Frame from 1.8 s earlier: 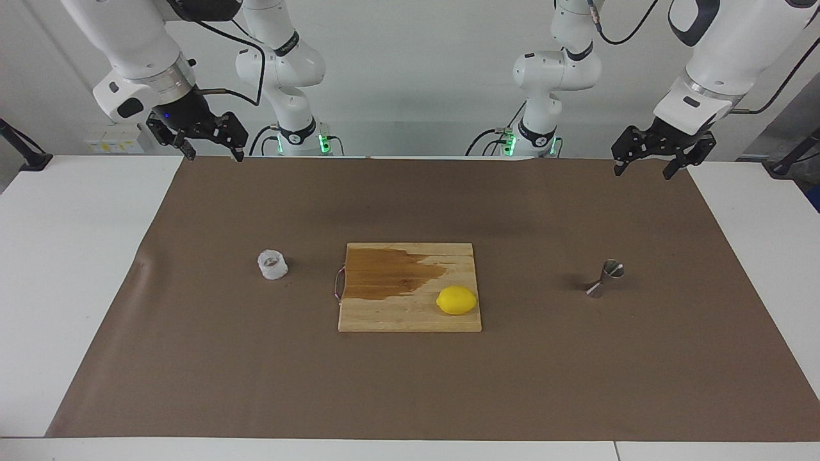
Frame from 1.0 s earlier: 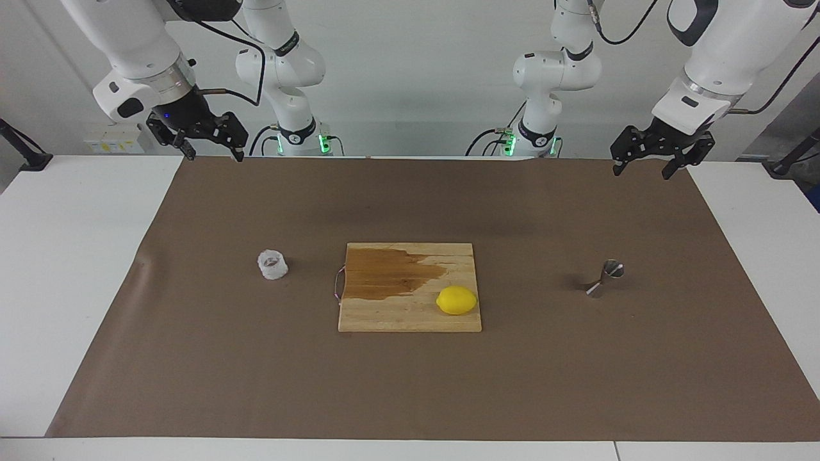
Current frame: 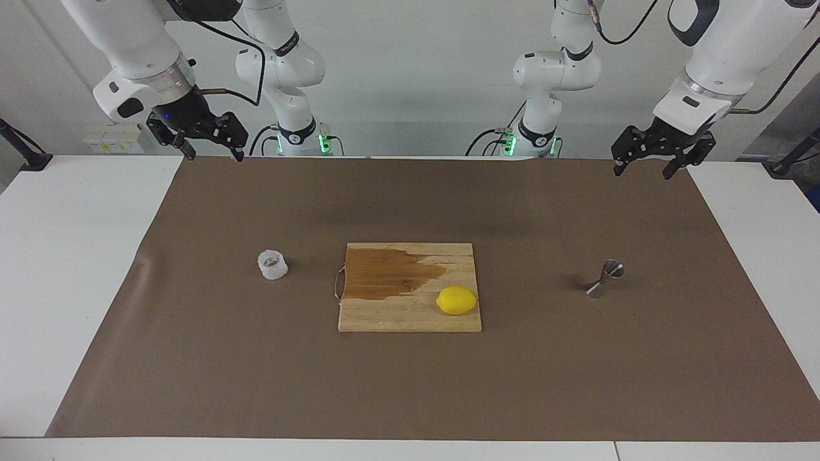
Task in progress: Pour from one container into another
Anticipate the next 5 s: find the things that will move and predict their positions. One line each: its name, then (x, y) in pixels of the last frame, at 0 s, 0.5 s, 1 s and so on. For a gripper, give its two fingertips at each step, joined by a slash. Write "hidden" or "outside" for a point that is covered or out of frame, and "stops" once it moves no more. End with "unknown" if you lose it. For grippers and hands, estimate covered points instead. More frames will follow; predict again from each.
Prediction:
robot's left gripper: (621, 172)/(666, 174) (619, 172)/(665, 175) (630, 190)/(665, 188) (648, 229)/(663, 211) (651, 254)/(653, 226) (649, 262)/(647, 232) (642, 276)/(636, 246) (651, 277)/(640, 247) (652, 283)/(635, 253) (622, 293)/(604, 264) (619, 295)/(598, 267)

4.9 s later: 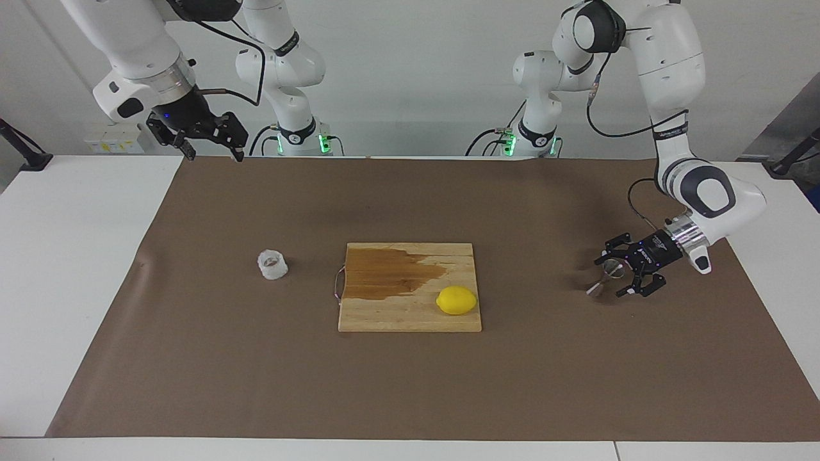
metal jigger: (605, 278) (605, 278) (605, 278) (604, 278) (603, 276) (591, 269) (550, 259) (501, 253) (457, 251) (424, 254) (417, 258)
robot's left gripper: (618, 295)/(598, 266) (617, 296)/(595, 268) (613, 296)/(593, 270) (601, 289)/(596, 282) (601, 288)/(596, 281) (591, 280)/(586, 273) (550, 272)/(547, 264) (497, 262)/(494, 254) (449, 262)/(446, 254) (421, 266)/(418, 258) (414, 270)/(411, 262)

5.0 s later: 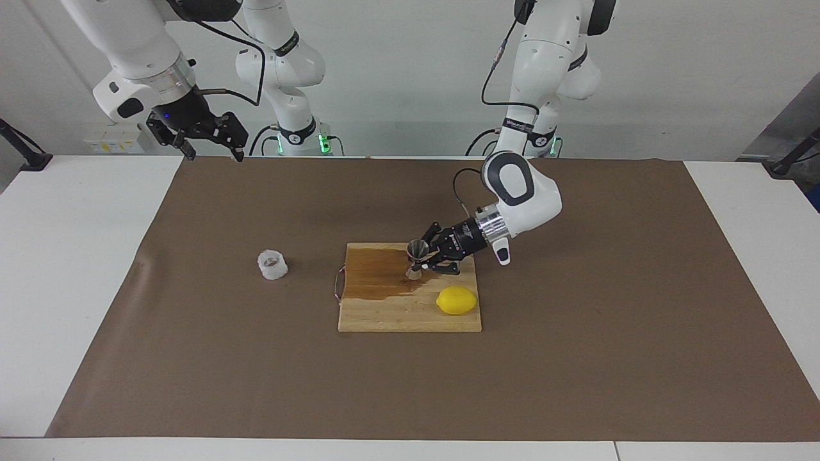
robot's left gripper: (413, 270)/(410, 262) (406, 273)/(403, 266) (406, 277)/(403, 269) (409, 282)/(402, 264) (418, 288)/(407, 257) (421, 285)/(415, 254) (440, 270)/(443, 242) (485, 243)/(503, 224) (542, 226)/(573, 218) (590, 203)/(629, 201) (612, 192)/(656, 191)
robot's right gripper: (194, 156)/(239, 157) (194, 156)/(239, 157) (194, 156)/(239, 157) (194, 156)/(239, 158) (192, 171)/(238, 157) (187, 195)/(222, 167) (195, 208)/(214, 176) (214, 244)/(225, 211) (239, 271)/(247, 241) (259, 279)/(267, 249) (272, 281)/(280, 252)

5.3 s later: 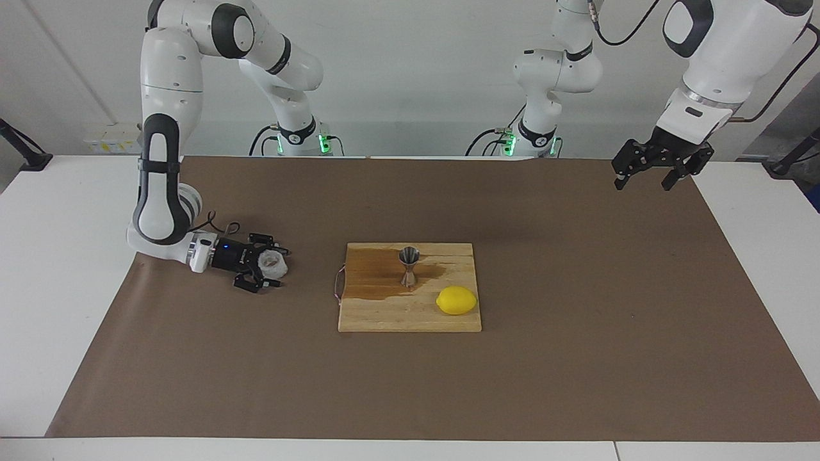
small translucent cup: (272, 264) (273, 262) (271, 261) (284, 265) (305, 268) (331, 271) (357, 269) (377, 262) (383, 257) (386, 254) (391, 253)
robot's right gripper: (281, 284)/(288, 255) (287, 278)/(291, 261) (288, 276)/(290, 267) (306, 277)/(307, 270) (322, 284)/(324, 276) (345, 287)/(348, 279) (371, 292)/(375, 284) (386, 284)/(389, 276) (389, 280)/(392, 273) stops

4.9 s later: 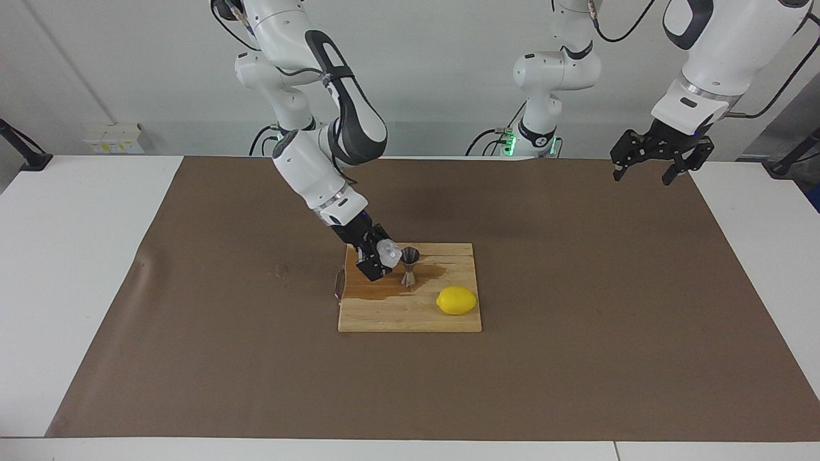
small translucent cup: (389, 254) (395, 252) (395, 251) (394, 250) (393, 250) (393, 250) (392, 246) (393, 246) (393, 241) (361, 235) (317, 239)
robot's right gripper: (392, 277)/(394, 271) (397, 276)/(398, 270) (397, 275)/(397, 270) (396, 274)/(396, 269) (396, 274)/(396, 269) (395, 275)/(395, 269) (394, 272)/(394, 267) (394, 271)/(395, 266) (396, 266)/(397, 261) (368, 258)/(370, 251) (328, 261)/(332, 254)

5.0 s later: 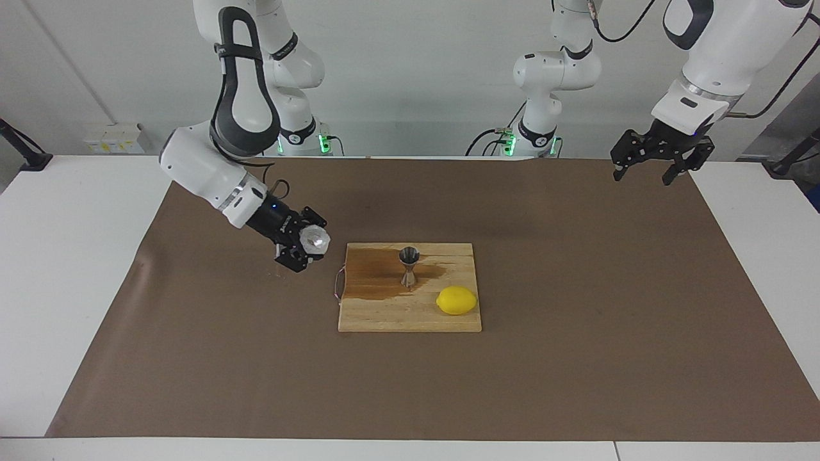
small translucent cup: (315, 239) (290, 253) (281, 262) (277, 262) stops
robot's right gripper: (327, 262)/(330, 254) (302, 273)/(305, 265) (297, 281)/(300, 273) (294, 278)/(297, 271) (292, 276)/(295, 269) (293, 276)/(295, 269) (290, 279)/(293, 272) (290, 280)/(293, 273) (286, 285)/(292, 269) (280, 289)/(290, 261) (271, 284)/(281, 257)

